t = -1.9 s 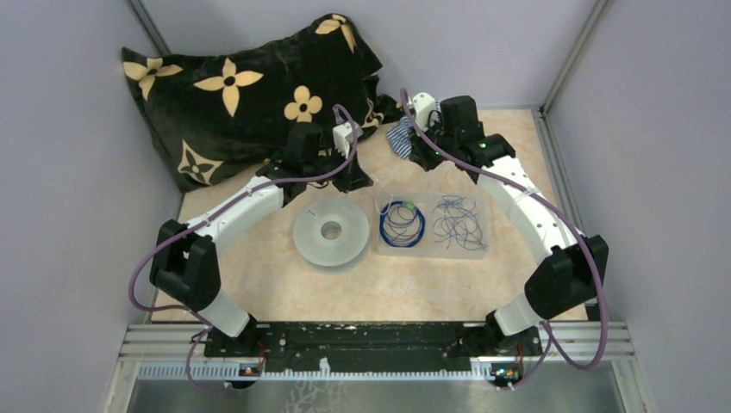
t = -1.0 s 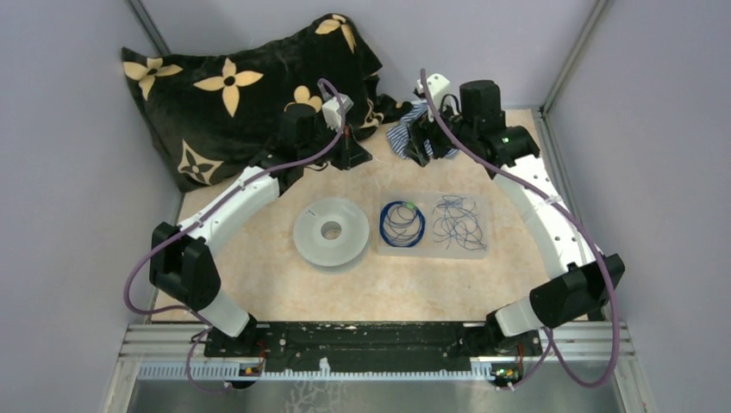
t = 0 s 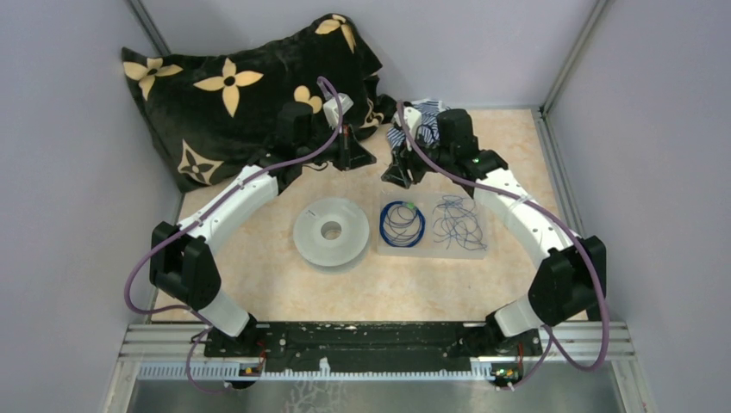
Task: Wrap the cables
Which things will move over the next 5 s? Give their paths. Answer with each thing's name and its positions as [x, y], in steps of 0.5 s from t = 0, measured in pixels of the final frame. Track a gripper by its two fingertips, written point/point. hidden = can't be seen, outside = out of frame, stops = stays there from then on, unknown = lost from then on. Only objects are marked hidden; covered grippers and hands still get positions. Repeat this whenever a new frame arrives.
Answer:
thin white cable: [387, 185] [386, 185] [389, 171] [382, 148] [380, 142] [379, 140] [346, 159] [347, 181] [359, 176] [370, 184] [375, 187]
robot's left gripper: [376, 159]/[376, 159] [377, 164]/[377, 164] [371, 167]/[371, 167] [344, 149]/[344, 149] [331, 142]/[331, 142] [324, 137]/[324, 137] [317, 137]/[317, 137] [307, 129]/[307, 129] [327, 124]/[327, 124] [345, 131]/[345, 131] [353, 138]/[353, 138]
robot's right gripper: [382, 177]/[388, 167] [387, 169]/[388, 169] [418, 155]/[418, 154] [458, 145]/[458, 145] [486, 136]/[487, 135] [499, 131]/[499, 130] [525, 122]/[526, 122] [541, 134]/[546, 133] [408, 139]/[421, 128] [371, 143]/[383, 131] [371, 151]/[384, 141]

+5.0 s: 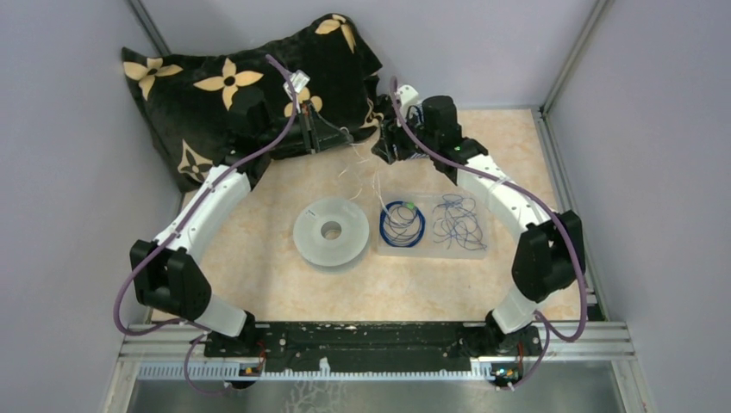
thin white cable: [375, 187] [370, 171] [372, 177] [376, 182] [379, 188] stops
robot's left gripper: [353, 138]/[353, 138] [349, 139]/[349, 139] [332, 122]/[332, 122] [334, 117]/[334, 117] [343, 124]/[343, 124] [343, 124]/[343, 124] [344, 128]/[344, 128] [345, 129]/[345, 129] [344, 132]/[344, 132] [339, 143]/[339, 143] [338, 123]/[338, 123]
robot's right gripper: [373, 149]/[386, 140] [433, 128]/[443, 123] [497, 116]/[508, 114] [411, 143]/[425, 134] [375, 164]/[385, 157] [364, 179]/[373, 172] [370, 169]/[380, 162] [364, 175]/[372, 167] [366, 188]/[373, 183] [441, 132]/[447, 130] [443, 136]/[457, 129]

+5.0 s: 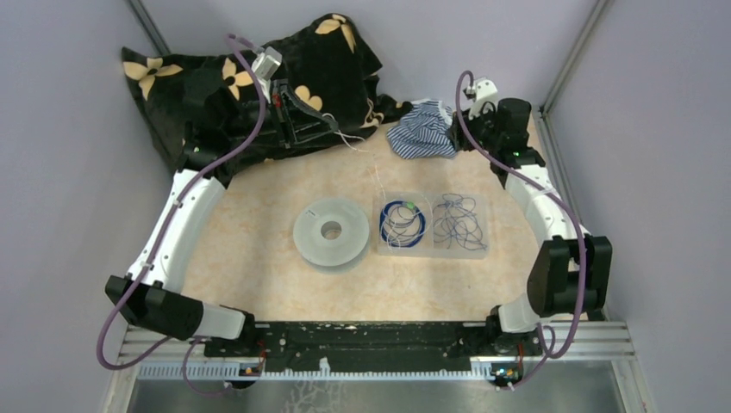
thin white cable: [382, 191] [383, 192] [383, 192] [383, 192] [383, 192] [383, 192] [385, 192] [392, 153] [392, 127] [386, 113] [395, 120]
robot's left gripper: [338, 125]/[338, 125] [339, 120]/[339, 120] [339, 120]/[339, 120] [338, 121]/[338, 121] [338, 122]/[338, 122] [337, 124]/[337, 124] [336, 124]/[336, 124] [324, 110]/[324, 110] [293, 70]/[293, 70] [288, 75]/[288, 75] [340, 99]/[340, 99]
robot's right gripper: [447, 132]/[460, 126] [416, 192]/[430, 182] [411, 198]/[424, 187] [413, 197]/[422, 189] [416, 195]/[421, 191] [418, 195]/[419, 193] [419, 182]/[420, 182] [451, 119]/[452, 119] [507, 70]/[507, 70] [526, 62]/[527, 62] [509, 111]/[509, 111]

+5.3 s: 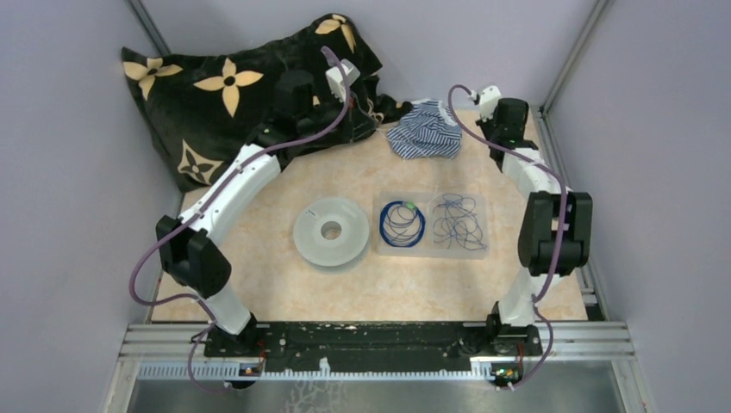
thin white cable: [417, 135] [427, 141] [427, 141] [413, 133] [392, 120] [359, 102] [320, 89] [270, 95] [257, 123] [264, 154] [281, 156]
robot's left gripper: [377, 123]/[377, 123] [386, 122]/[386, 122] [386, 123]/[386, 123] [381, 118]/[381, 118] [323, 73]/[323, 73] [252, 37]/[252, 37] [173, 18]/[173, 18] [134, 20]/[134, 20] [205, 52]/[205, 52] [227, 106]/[227, 106] [237, 177]/[237, 177]
robot's right gripper: [499, 132]/[499, 132] [486, 152]/[487, 151] [485, 160]/[488, 159] [494, 169]/[498, 167] [518, 172]/[522, 170] [525, 168]/[529, 166] [526, 164]/[530, 163] [520, 163]/[522, 162] [494, 134]/[494, 134] [437, 94]/[437, 94] [384, 95]/[384, 95]

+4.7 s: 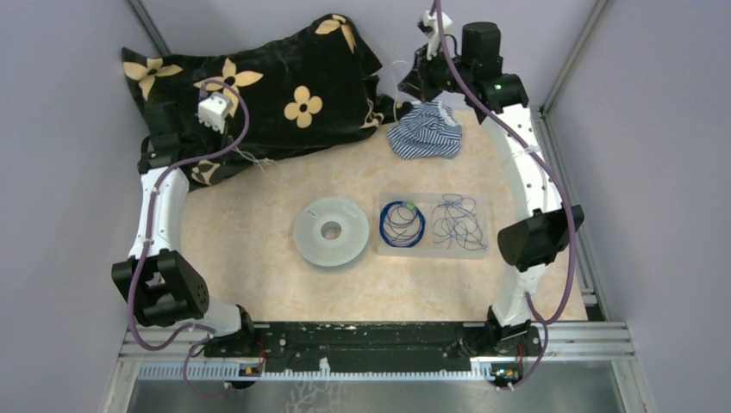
thin white cable: [263, 163] [297, 150] [331, 136] [352, 133] [353, 146] [354, 156] [358, 164] [352, 161] [309, 131] [283, 127] [286, 134]
robot's left gripper: [233, 143]/[233, 143] [237, 195]/[237, 196] [228, 158]/[250, 170] [301, 129]/[314, 144] [338, 130]/[342, 142] [350, 141]/[351, 148] [355, 149]/[355, 149] [353, 148]/[353, 148] [282, 110]/[282, 110] [248, 105]/[248, 105] [257, 116]/[257, 116]
robot's right gripper: [400, 86]/[400, 86] [376, 102]/[376, 101] [360, 121]/[360, 121] [352, 130]/[352, 130] [353, 154]/[353, 153] [355, 162]/[355, 162] [357, 167]/[357, 167] [361, 172]/[365, 165] [393, 158]/[411, 138] [419, 206]/[438, 189] [425, 219]/[442, 206]

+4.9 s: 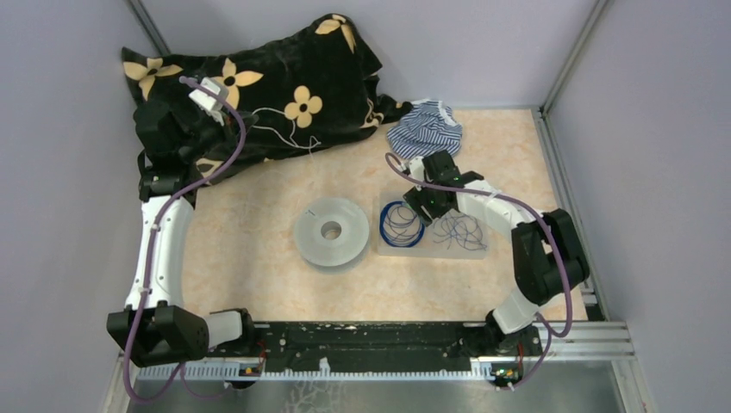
translucent grey spool: [331, 233] [331, 233] [331, 233] [331, 233] [332, 233] [333, 233] [334, 234] [335, 234] [342, 221] [349, 208] [356, 196]
clear plastic tray: [432, 225] [440, 223] [453, 217] [458, 213] stops
coiled blue cable: [402, 224] [409, 221] [422, 216] stops
tangled thin dark wire: [458, 222] [467, 220] [479, 214] [483, 210] stops
robot's right gripper: [424, 219]/[441, 205] [437, 214]/[454, 202] [452, 202]/[469, 190] [407, 196]/[425, 173] [343, 234]/[350, 204] [332, 263]/[333, 233] [333, 270]/[332, 241] [336, 269]/[333, 240] [338, 253]/[340, 229] [339, 218]/[347, 208] [349, 183]/[356, 187]

